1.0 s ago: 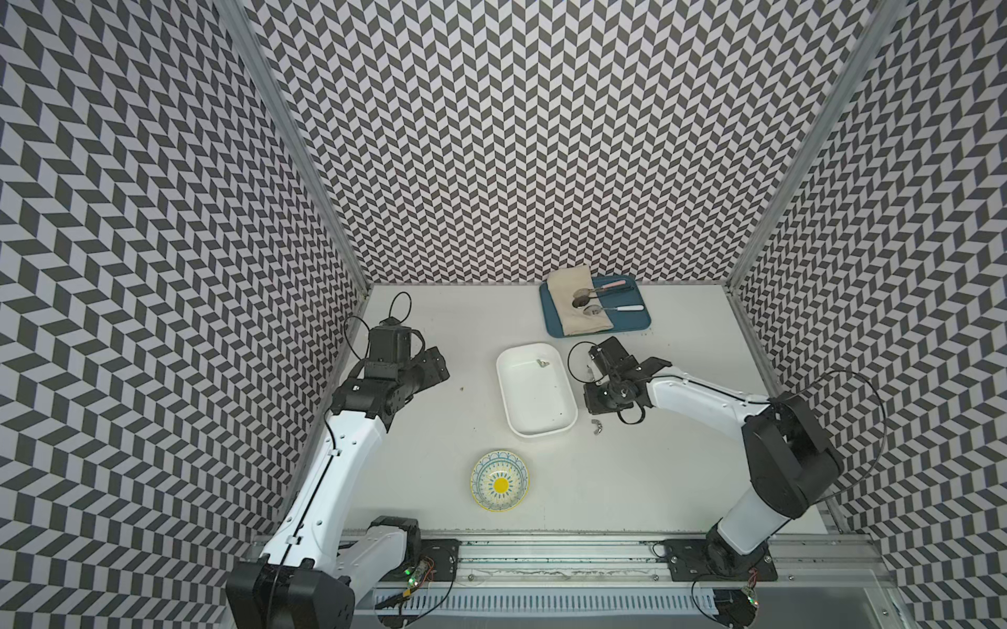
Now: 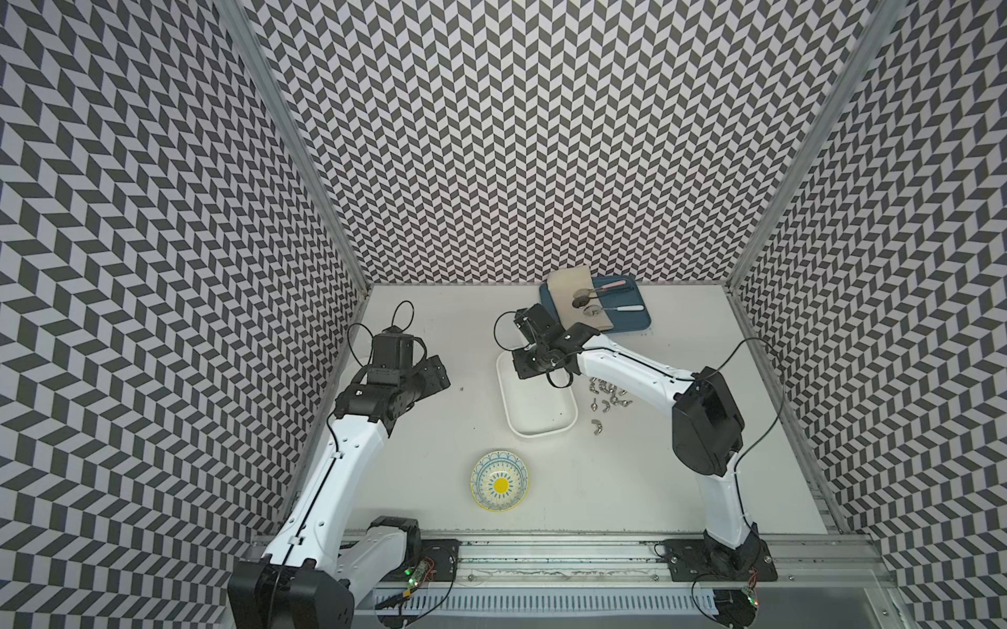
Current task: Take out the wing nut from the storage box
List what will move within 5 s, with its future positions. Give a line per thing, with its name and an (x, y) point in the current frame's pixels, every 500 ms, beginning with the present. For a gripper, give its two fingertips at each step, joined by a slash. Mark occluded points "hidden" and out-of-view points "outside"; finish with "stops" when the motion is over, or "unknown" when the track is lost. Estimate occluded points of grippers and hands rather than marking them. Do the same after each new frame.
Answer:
robot's right gripper: (517, 365)/(527, 363) (521, 368)/(532, 366) (530, 364)/(541, 362) (532, 361)/(542, 358) (532, 358)/(541, 355) (533, 358)/(537, 356) (531, 359)/(532, 359) (544, 347)/(545, 347) (606, 391)/(607, 391) (610, 413)/(610, 413) (608, 422)/(609, 422)

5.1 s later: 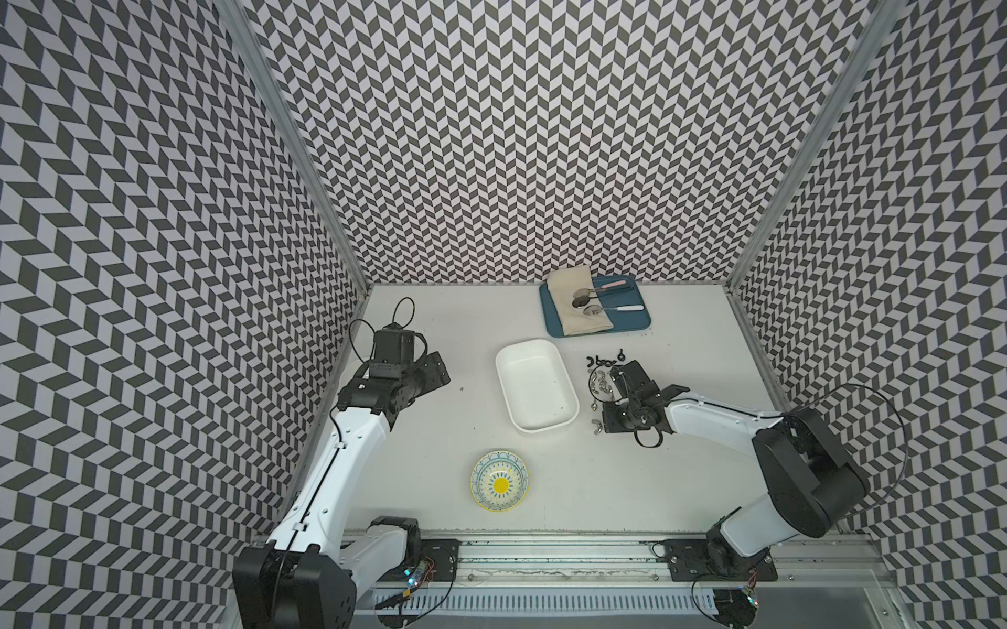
robot's left gripper: (414, 380)/(444, 366) (414, 380)/(444, 367) (414, 381)/(444, 367) (414, 380)/(444, 367) (414, 380)/(444, 367) (413, 378)/(444, 364) (394, 356)/(433, 342) (386, 379)/(426, 370) (398, 361)/(437, 358) (412, 362)/(450, 363) (411, 359)/(449, 360)
robot's right gripper: (607, 421)/(609, 421) (598, 408)/(607, 408) (573, 379)/(585, 378) (558, 384)/(562, 384) (551, 380)/(553, 380) (551, 354)/(574, 355) (642, 340)/(680, 351) (681, 358)/(719, 370) (676, 361)/(716, 370) (677, 353)/(718, 362) (678, 352)/(718, 361)

